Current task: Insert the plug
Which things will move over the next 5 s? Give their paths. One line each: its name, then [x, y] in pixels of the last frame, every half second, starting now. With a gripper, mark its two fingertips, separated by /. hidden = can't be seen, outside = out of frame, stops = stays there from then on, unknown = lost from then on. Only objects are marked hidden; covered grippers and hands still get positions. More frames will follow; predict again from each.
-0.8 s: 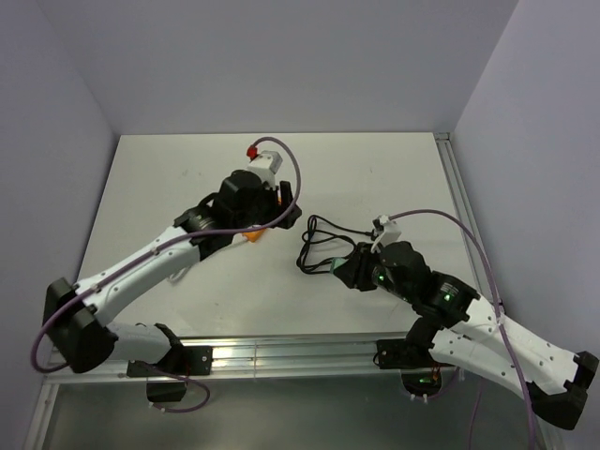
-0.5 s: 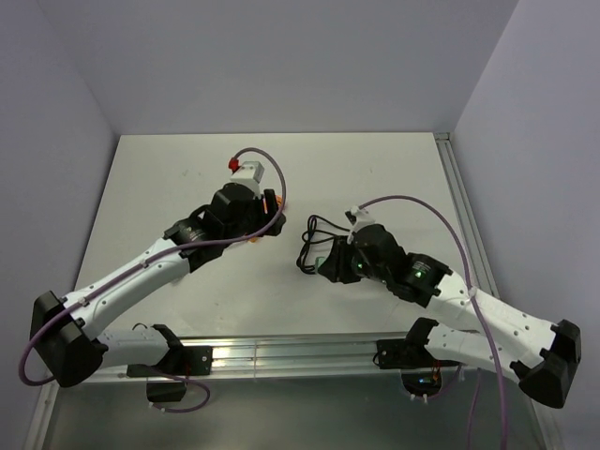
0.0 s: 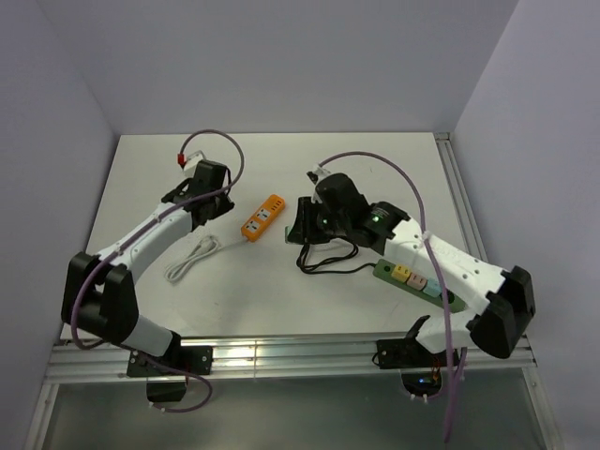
orange power strip: [263, 217] [263, 217] [269, 229] [274, 240] [278, 247] stops
mint green plug: [292, 234] [272, 220] [275, 228] [279, 235] [281, 234] [285, 229] [280, 232] [278, 237] stops
robot's left gripper: [221, 208]/[227, 205] [234, 216]/[234, 216] [250, 232]/[250, 232] [257, 241]/[257, 241] [251, 242]/[251, 242] [249, 243]/[249, 243] [240, 244]/[248, 239] [230, 242]/[241, 234] [232, 243]/[241, 236] stops
robot's right gripper: [290, 237]/[299, 237] [266, 221]/[274, 222] [265, 230]/[274, 232] [271, 237]/[279, 240] [276, 231]/[284, 237] [285, 228]/[290, 236] [274, 230]/[279, 238] [278, 238]/[283, 245] stops

